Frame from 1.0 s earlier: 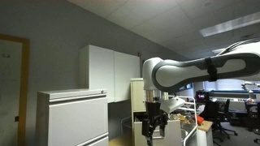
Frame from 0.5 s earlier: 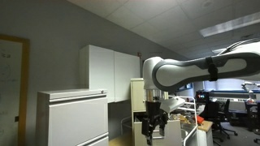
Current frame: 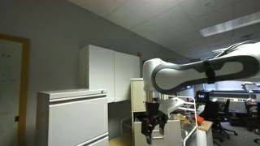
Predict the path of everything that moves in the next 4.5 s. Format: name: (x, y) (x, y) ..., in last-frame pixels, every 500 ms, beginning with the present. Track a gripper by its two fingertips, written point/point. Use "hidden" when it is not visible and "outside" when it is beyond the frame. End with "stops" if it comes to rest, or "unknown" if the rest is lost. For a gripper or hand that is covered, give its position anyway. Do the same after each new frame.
beige filing cabinet drawer: (156, 137) (156, 137) (156, 137) (156, 137) (156, 136) (154, 133) (153, 130) (152, 128) stops
gripper: (162, 133)/(150, 142) (157, 135)/(147, 143) (147, 138)/(144, 142) (144, 130)/(144, 130) (146, 130)/(146, 130) (145, 126)/(145, 126) (145, 119)/(145, 119) (145, 114)/(145, 114) stops

